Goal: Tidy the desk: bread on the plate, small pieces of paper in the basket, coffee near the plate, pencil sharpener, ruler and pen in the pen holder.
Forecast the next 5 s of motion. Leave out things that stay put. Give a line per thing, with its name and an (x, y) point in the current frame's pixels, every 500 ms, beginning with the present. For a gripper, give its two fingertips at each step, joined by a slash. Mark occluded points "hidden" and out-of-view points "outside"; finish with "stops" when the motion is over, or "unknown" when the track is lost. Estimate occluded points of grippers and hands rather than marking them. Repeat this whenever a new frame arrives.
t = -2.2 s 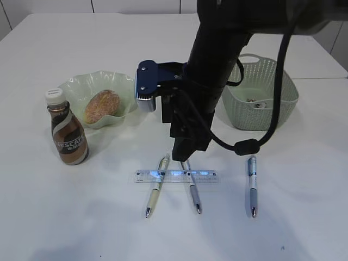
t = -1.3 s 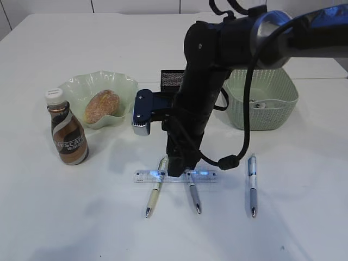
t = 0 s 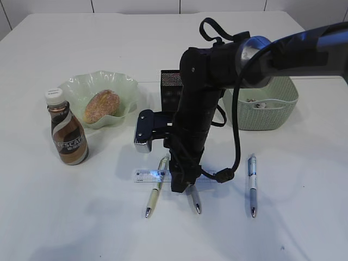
robot's right gripper: (175, 189)/(174, 172) (171, 182)/(171, 162) (172, 180)/(171, 159) (170, 180)/(170, 159) (170, 187)/(170, 167) (170, 187)/(170, 167) (170, 188)/(171, 168) (171, 190)/(171, 169) (172, 192)/(172, 172) (171, 187)/(171, 175) (172, 181)/(172, 170)

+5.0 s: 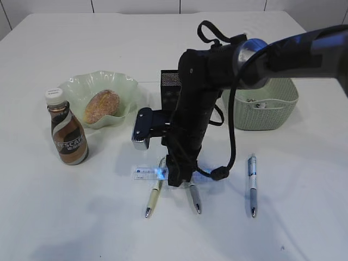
clear plastic ruler: (176, 174) (152, 137) (127, 102) (146, 58) (162, 34) (170, 37) (178, 41) (175, 54) (171, 66) (170, 67) (172, 84)
robot's right gripper: (172, 183)/(172, 172) (148, 146)/(150, 134) (122, 106)/(128, 96) (139, 57)/(147, 51) (155, 24)/(166, 20) (170, 32)/(181, 31) (173, 40)/(185, 39) (169, 49)/(180, 48) (167, 62)/(178, 60) (165, 64)/(176, 62) (161, 66)/(175, 62)

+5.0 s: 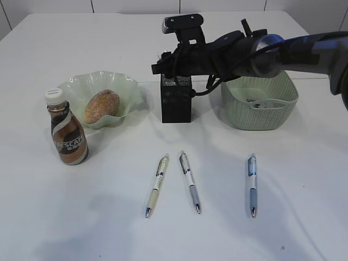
robot's right gripper: (161, 66)/(175, 62) (161, 50)/(176, 47) (157, 1)/outside outside (105, 33)/(112, 26) (186, 89)/(192, 77) (217, 84)/(234, 78) (221, 79)/(242, 77) (249, 101)/(272, 98) (265, 154)/(290, 152) (254, 156)/(277, 157)

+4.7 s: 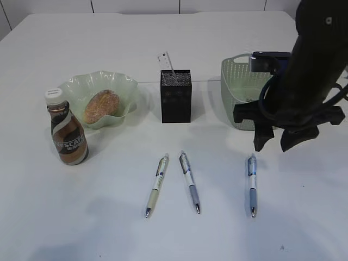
robot's right gripper: (257, 148)/(282, 149) (251, 163)/(274, 164) (257, 160)/(278, 165) (256, 156)/(277, 161) (246, 164)/(266, 168) (243, 166)/(263, 170) (240, 163)/(260, 167) (243, 165)/(263, 168) (242, 168)/(262, 170) (240, 168)/(259, 170) (241, 169)/(257, 171)

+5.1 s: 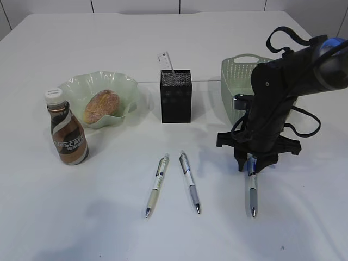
pen with blue grip: (253, 185) (252, 186) (252, 186) (252, 186) (254, 186) (248, 147) (236, 99) (205, 48) (187, 32) (178, 38) (176, 50)
robot's right gripper: (241, 169)/(257, 170) (243, 169)/(254, 170) (244, 169)/(254, 170) (245, 169)/(252, 169) (246, 169)/(253, 170) (246, 144)/(253, 145) (233, 80)/(240, 81) (204, 28)/(211, 29) (187, 12)/(194, 13) (180, 19)/(186, 20) (177, 35)/(182, 35)

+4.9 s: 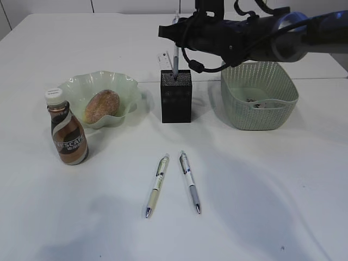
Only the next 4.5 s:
pen with blue grip: (176, 46) (177, 63) (178, 78) (179, 84) hidden hidden hidden (179, 86) (179, 86) hidden
robot's right gripper: (177, 30)/(183, 31) (176, 45)/(182, 45) (176, 54)/(187, 53) (183, 29)/(197, 28) (211, 50)/(227, 49) (202, 87)/(220, 85) (186, 134)/(203, 132) (184, 159)/(201, 156) (176, 158)/(191, 156) (180, 161)/(195, 159)

